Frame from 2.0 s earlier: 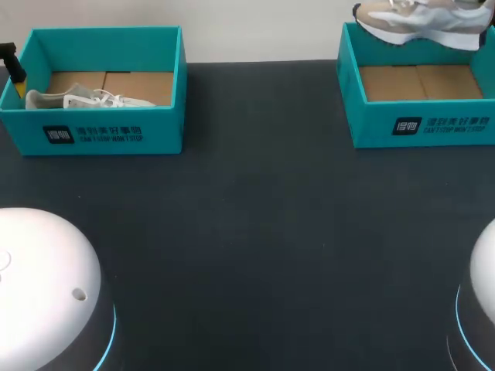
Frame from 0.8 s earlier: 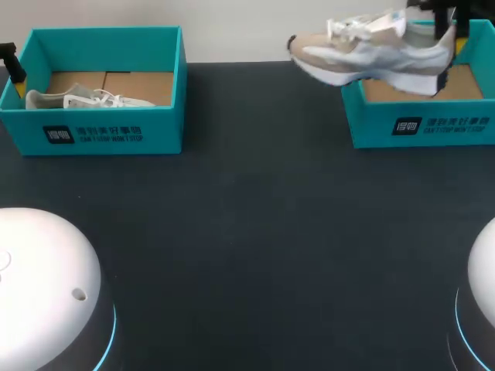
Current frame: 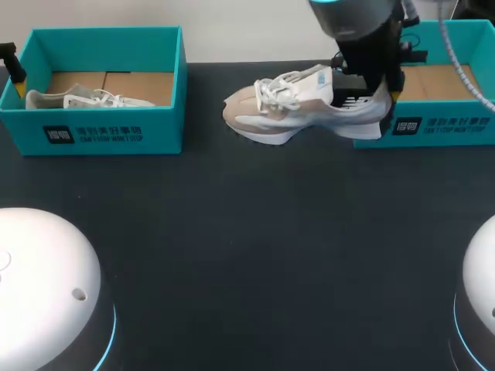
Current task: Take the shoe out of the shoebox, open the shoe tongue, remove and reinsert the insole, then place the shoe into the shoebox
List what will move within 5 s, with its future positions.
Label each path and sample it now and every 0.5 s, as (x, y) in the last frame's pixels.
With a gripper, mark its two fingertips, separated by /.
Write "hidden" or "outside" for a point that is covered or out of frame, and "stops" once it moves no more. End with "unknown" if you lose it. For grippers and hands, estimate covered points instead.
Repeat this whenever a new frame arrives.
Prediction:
beige and white sneaker: (308, 107) (300, 117) (280, 157) (258, 203) (252, 218) (252, 215) (263, 232) stops
black insole with blue underside: (314, 111) (306, 121) (286, 161) (264, 206) (258, 220) (257, 218) (267, 235) stops
robot's right gripper: (387, 102)/(392, 102) (386, 104)/(392, 104) (352, 155)/(358, 155) (336, 201)/(341, 200) (329, 209)/(334, 208) (325, 213)/(330, 213) (332, 235)/(337, 235) (325, 239)/(343, 240) (304, 227)/(347, 227) (302, 200)/(349, 201) (297, 203)/(339, 186)

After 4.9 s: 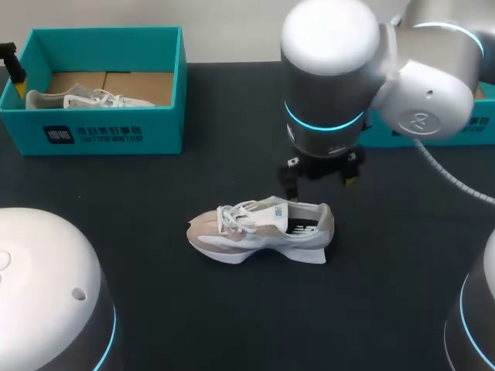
robot's right gripper: (297, 202)/(340, 187) (298, 204)/(337, 183) (287, 197)/(322, 171) (323, 208)/(343, 174) (360, 232)/(357, 197) (367, 228)/(357, 195) (377, 239)/(366, 201) (377, 247)/(369, 208) (376, 253)/(371, 213) (375, 251)/(374, 213) (367, 252)/(367, 215)

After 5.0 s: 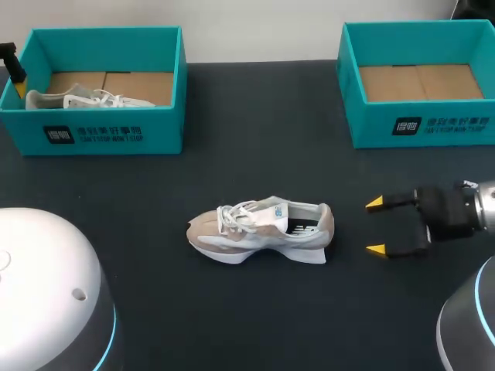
robot's left gripper: (21, 100)/outside (21, 100)/outside (21, 100)/outside (21, 100)/outside (21, 100)/outside (21, 100)/outside (21, 100)/outside (23, 101)/outside (68, 108)/(25, 125) (68, 111)/(38, 136) (109, 124)/(101, 152)
robot's right gripper: (367, 252)/(367, 215) (333, 252)/(335, 217) (317, 253)/(319, 218) (304, 256)/(306, 222) (298, 255)/(300, 224) (303, 252)/(302, 221) stops

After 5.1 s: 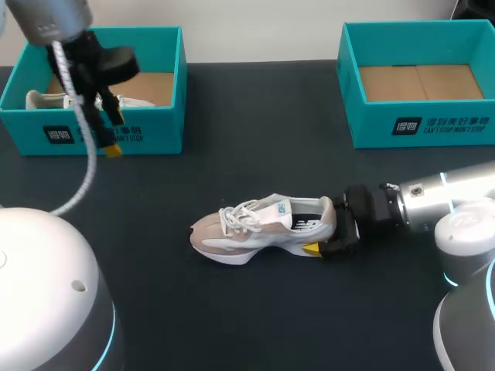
robot's left gripper: (118, 129)/(115, 157) (138, 143)/(160, 165) (129, 149)/(166, 156) (156, 158)/(200, 154) (194, 176)/(236, 163) (224, 191)/(266, 180) (230, 193)/(273, 188) (247, 211)/(291, 211) (255, 216)/(297, 218) (242, 220)/(282, 224) (241, 219)/(263, 220)

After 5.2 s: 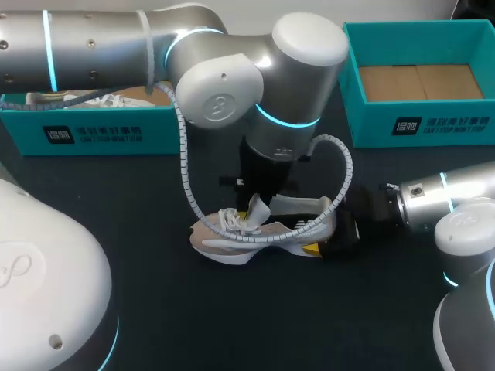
robot's left gripper: (243, 220)/(253, 220) (234, 216)/(239, 216) (232, 213)/(235, 213) (211, 222)/(213, 223) (198, 237)/(201, 236) (170, 229)/(204, 233) (173, 196)/(213, 208) (206, 172)/(234, 194) (219, 168)/(236, 196) (251, 188)/(254, 199) (279, 207)/(279, 208)

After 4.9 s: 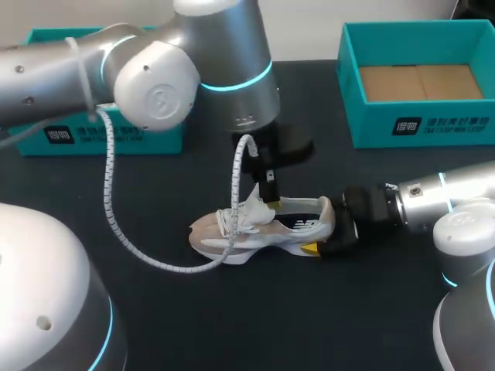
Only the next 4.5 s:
black insole with blue underside: (266, 231) (266, 231) (266, 231) (266, 231) (266, 231) (266, 231) (266, 232) (266, 229) (267, 224) (267, 220)
robot's left gripper: (274, 209)/(275, 210) (286, 198)/(286, 198) (295, 211)/(295, 211) (294, 221)/(294, 221) (295, 232)/(295, 232) (285, 232)/(283, 240) (286, 229)/(283, 247) (281, 233)/(281, 235) (275, 220)/(275, 221) (271, 214)/(271, 215)

